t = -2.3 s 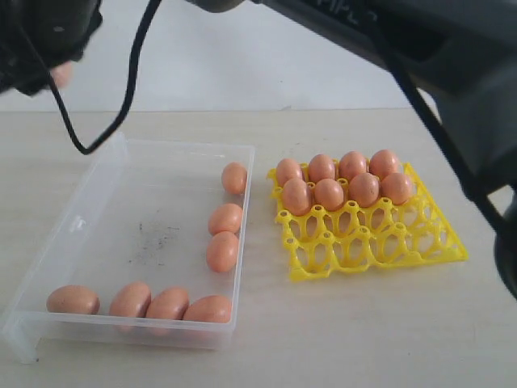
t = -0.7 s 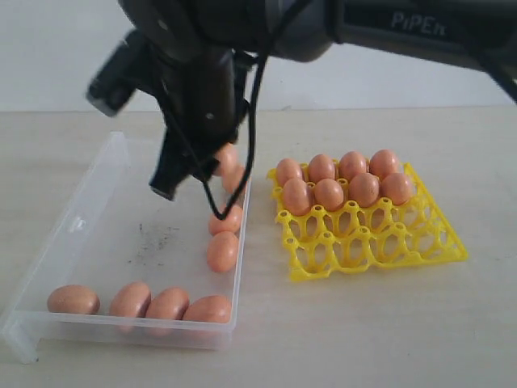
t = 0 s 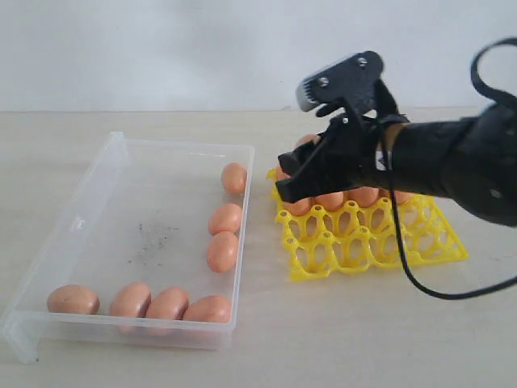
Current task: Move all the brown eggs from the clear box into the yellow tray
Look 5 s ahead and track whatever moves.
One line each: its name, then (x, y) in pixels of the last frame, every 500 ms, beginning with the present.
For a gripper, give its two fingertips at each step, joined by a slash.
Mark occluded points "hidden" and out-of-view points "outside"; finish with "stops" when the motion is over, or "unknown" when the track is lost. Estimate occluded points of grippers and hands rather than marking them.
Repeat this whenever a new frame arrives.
brown egg: (308, 150) (309, 167) (311, 185) (309, 201) (300, 206) (302, 209) (302, 213) stops
robot's right gripper: (283, 165)/(313, 148) (313, 160)/(339, 145) (292, 216)/(303, 197) (291, 212)/(301, 191) (279, 215)/(292, 194) (280, 217)/(298, 193) (286, 192)/(306, 171) (270, 149)/(271, 148) (263, 161)/(263, 161) stops

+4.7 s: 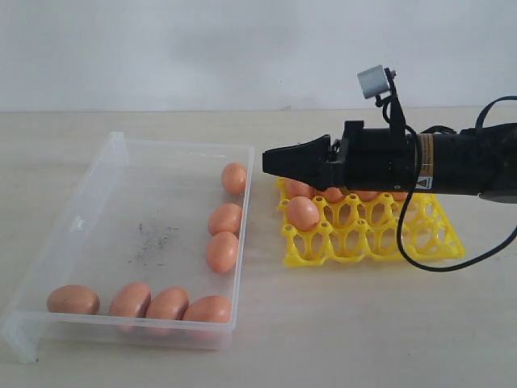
brown egg: (222, 251) (222, 251) (222, 251) (222, 251) (222, 251) (222, 251) (222, 251) (222, 251) (227, 258) (230, 263) (233, 261)
brown egg: (234, 178) (234, 178) (234, 178) (234, 178) (234, 178) (234, 178) (234, 178) hidden (246, 178) stops
brown egg: (74, 301) (74, 301) (74, 301) (74, 301) (74, 301) (74, 301) (74, 301) (74, 301) (82, 302) (87, 303) (87, 303)
brown egg: (130, 304) (130, 304) (130, 304) (130, 304) (130, 304) (130, 304) (130, 304) (130, 304) (138, 305) (144, 306) (144, 306)
brown egg: (167, 309) (167, 309) (167, 309) (167, 309) (167, 309) (167, 309) (167, 309) (167, 309) (175, 310) (181, 311) (181, 311)
brown egg: (208, 313) (208, 313) (208, 313) (208, 313) (208, 313) (208, 313) (208, 313) (208, 313) (217, 314) (223, 314) (223, 314)
clear plastic box: (144, 244) (144, 244) (144, 244) (144, 244) (144, 244) (144, 244) (144, 244) (144, 244) (151, 245) (156, 246) (156, 246)
robot's right gripper: (263, 161)/(263, 161) (263, 161)/(263, 161) (300, 131)/(300, 131) (260, 78)/(260, 77) (106, 163)/(106, 163) (208, 82)/(208, 82) (261, 148)/(261, 148) (208, 211)/(209, 210) (197, 263)/(235, 242) (194, 266)/(232, 245) (219, 216)/(243, 183)

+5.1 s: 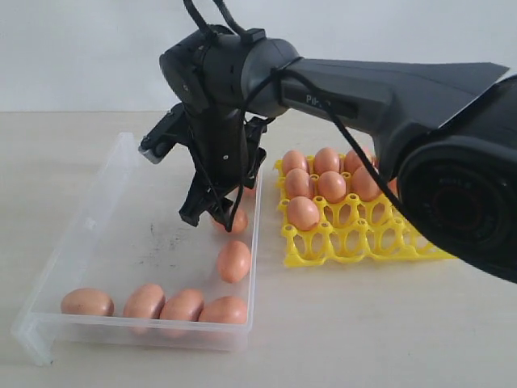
brown egg: (229, 220) (230, 220) (226, 221) (190, 132) (208, 95) (263, 132) (317, 169) (348, 192) (344, 193) (340, 206) (340, 211)
robot's right gripper: (222, 219)/(245, 187) (220, 242)/(241, 209) (220, 242)/(236, 219) (148, 151)/(173, 132) (303, 79)/(337, 67) (336, 184)/(352, 173) (330, 206)/(344, 194) (329, 204)/(343, 191) (324, 209)/(337, 197) (322, 210)/(339, 196) (323, 194)/(341, 179)

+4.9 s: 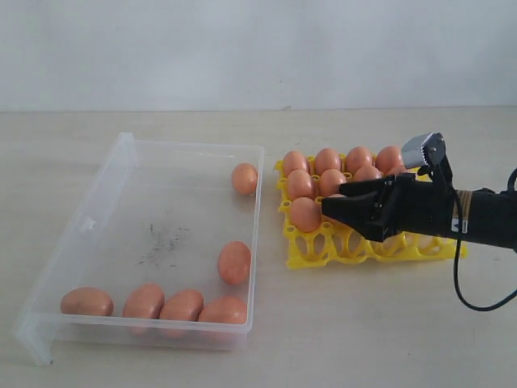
brown egg: (234, 262) (234, 262) (234, 262) (234, 263) (234, 264) (233, 265) (234, 271) (234, 276) (230, 285) (234, 262) (162, 181)
brown egg: (87, 303) (87, 303) (87, 303) (87, 303) (87, 303) (87, 303) (88, 303) (89, 304) (91, 305) (105, 307) (111, 304)
brown egg: (144, 306) (144, 306) (144, 306) (144, 306) (144, 306) (144, 306) (144, 306) (144, 306) (138, 307) (153, 305) (160, 303)
brown egg: (181, 311) (181, 311) (181, 311) (181, 311) (181, 311) (181, 311) (181, 311) (181, 311) (177, 312) (192, 308) (197, 308)
brown egg: (223, 314) (223, 314) (223, 314) (223, 314) (223, 314) (223, 314) (224, 314) (224, 314) (224, 316) (238, 313) (242, 312)
clear plastic box: (156, 246) (156, 246) (156, 246) (156, 246) (156, 246) (156, 246) (157, 246) (157, 246) (158, 247) (167, 246) (170, 246)
robot's right gripper: (322, 205)/(339, 190) (325, 141)/(340, 129) (238, 156)/(238, 156) (267, 122)/(267, 122) (208, 208)/(209, 208) (200, 258)/(234, 240) (189, 276)/(221, 252) (208, 284)/(236, 256) (208, 302)/(234, 278) (229, 278)/(249, 251) (137, 191)/(165, 170)

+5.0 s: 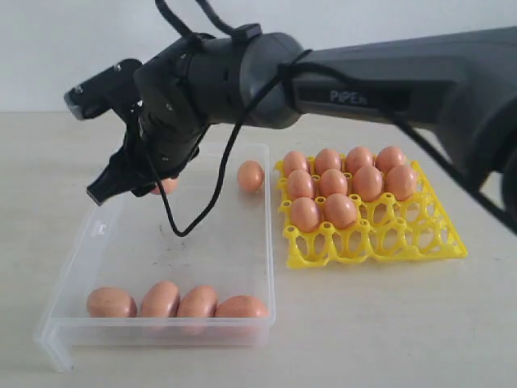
brown egg: (162, 181) (186, 98) (380, 109) (378, 160) (375, 194) (374, 197) (374, 200) (374, 204) (375, 207) stops
robot's right gripper: (137, 191)/(165, 170) (159, 112)/(193, 95) (348, 109)/(382, 100) (367, 173)/(390, 165) (354, 193)/(374, 185) (351, 196)/(371, 187) (354, 193)/(377, 187) (357, 163)/(381, 157) (343, 150)/(356, 149) (345, 156)/(345, 156) (334, 144)/(334, 144)

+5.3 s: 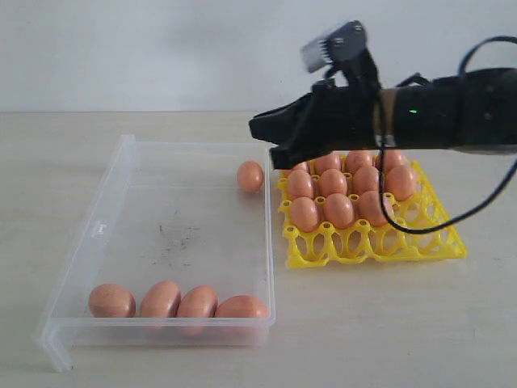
robot's right gripper: (253, 126)/(253, 126) (253, 75)/(253, 75) (295, 132)/(295, 132) (224, 152)/(224, 152) (227, 163)/(227, 163) (223, 159)/(223, 159) (223, 158)/(223, 158) (237, 151)/(237, 151) (230, 180)/(258, 165) (229, 183)/(256, 168) (226, 188)/(251, 172)

